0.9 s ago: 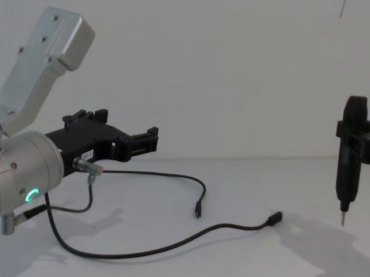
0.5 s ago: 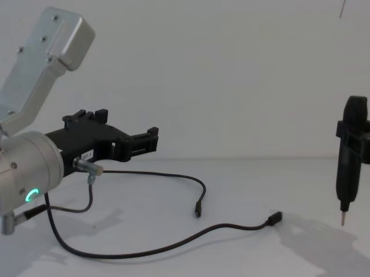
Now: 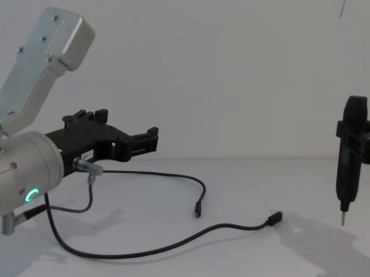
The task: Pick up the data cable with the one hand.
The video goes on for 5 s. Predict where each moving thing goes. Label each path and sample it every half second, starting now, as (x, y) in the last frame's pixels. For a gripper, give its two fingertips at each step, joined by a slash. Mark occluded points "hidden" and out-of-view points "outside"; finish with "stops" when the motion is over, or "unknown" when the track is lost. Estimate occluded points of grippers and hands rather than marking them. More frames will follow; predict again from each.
left gripper: (154, 139)/(102, 118) (154, 139)/(102, 118) (154, 139)/(102, 118) (164, 144)/(115, 120) (180, 154)/(136, 126) (203, 181)/(165, 149) (221, 211)/(186, 181) (233, 228)/(196, 201) (237, 233)/(201, 211) (232, 232)/(206, 216) (223, 229)/(214, 222)

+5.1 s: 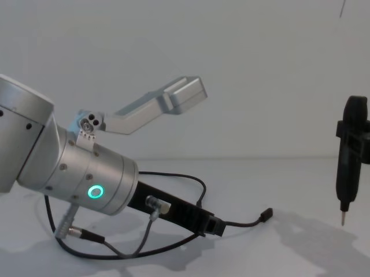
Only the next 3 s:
black data cable: (149, 221) (153, 210) (158, 198) (166, 182) (169, 177) stops
black electric screwdriver: (350, 156) (351, 111) (352, 72) (353, 59) (354, 50) (346, 49) (339, 50)
left gripper: (221, 229)/(216, 223) (228, 205)/(223, 200) (235, 181)/(230, 175) (244, 155)/(239, 149) (247, 147)/(242, 140) (248, 144)/(243, 137) (248, 144)/(243, 137)
right gripper: (352, 141)/(340, 129) (355, 95)/(343, 84) (357, 54)/(345, 45) (359, 41)/(347, 33) (360, 31)/(349, 23) (352, 32)/(340, 24) (347, 33)/(335, 25)

